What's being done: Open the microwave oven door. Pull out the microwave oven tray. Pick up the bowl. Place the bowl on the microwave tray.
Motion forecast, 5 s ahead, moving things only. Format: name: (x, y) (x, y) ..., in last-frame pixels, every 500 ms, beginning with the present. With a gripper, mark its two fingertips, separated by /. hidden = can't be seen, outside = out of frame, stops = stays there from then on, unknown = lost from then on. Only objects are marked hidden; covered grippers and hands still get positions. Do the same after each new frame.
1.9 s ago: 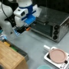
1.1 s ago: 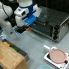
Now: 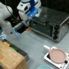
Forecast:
glass oven door: (41, 28) (41, 28) (41, 28) (41, 28) (41, 28) (41, 28) (41, 28) (41, 28) (40, 29) (39, 30) (37, 32)
gripper: (30, 20)/(36, 14) (32, 17)/(38, 11) (37, 15)/(43, 9) (41, 16)/(46, 9) (42, 17)/(47, 11) (42, 18)/(47, 12) (42, 20)/(47, 14) (42, 21)/(46, 14) (40, 23)/(44, 15) (38, 26)/(42, 18) (36, 31)/(39, 23)

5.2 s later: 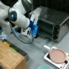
glass oven door: (36, 33) (35, 36) (35, 37) (35, 39) stops
gripper: (35, 34)/(37, 26) (34, 39)/(36, 31) (34, 40)/(36, 32) (32, 40)/(34, 31) (34, 36)/(36, 28) (40, 32)/(39, 24) (39, 35)/(37, 27) (40, 34)/(37, 26) (41, 33)/(38, 25) (41, 32)/(38, 25) (42, 30)/(39, 23)

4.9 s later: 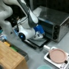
metal oven tray: (45, 28) (45, 28) (45, 28) (45, 28) (45, 28) (44, 29) (44, 29) (44, 29) (43, 30) (42, 30) (42, 30)
gripper: (42, 30)/(39, 24) (42, 30)/(39, 23) (42, 28)/(40, 24) (42, 27)/(41, 25) (42, 27)/(41, 25) (40, 29)/(39, 27) (40, 29)/(39, 27) (39, 30)/(38, 28) (38, 31)/(37, 29) (37, 31)/(36, 29) (37, 31)/(36, 29)

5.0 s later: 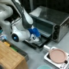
gripper: (37, 31)/(36, 29) (38, 34)/(35, 28) (36, 36)/(34, 28) (36, 36)/(34, 28) (35, 36)/(34, 28) (34, 36)/(36, 28) (34, 34)/(36, 26) (31, 33)/(35, 26) (30, 30)/(35, 24) (29, 29)/(35, 23) (30, 34)/(36, 28)

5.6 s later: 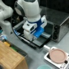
gripper: (34, 39)/(41, 32) (38, 45)/(45, 38) (36, 52)/(44, 45) (34, 64)/(43, 56) outside/(39, 68) outside outside outside outside outside outside

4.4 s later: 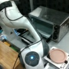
light green bowl: hidden hidden hidden hidden hidden (49, 63) (47, 58) (45, 54) (44, 52) (44, 49) (45, 47)
orange toy carrot: hidden hidden hidden hidden hidden (49, 64) (47, 59) (46, 54) (45, 52) (45, 50) (45, 48)
gripper: outside outside outside outside outside outside (39, 64)/(39, 64) (37, 59)/(38, 58) (37, 56)/(37, 56) (37, 53)/(37, 53) (38, 52)/(38, 51)

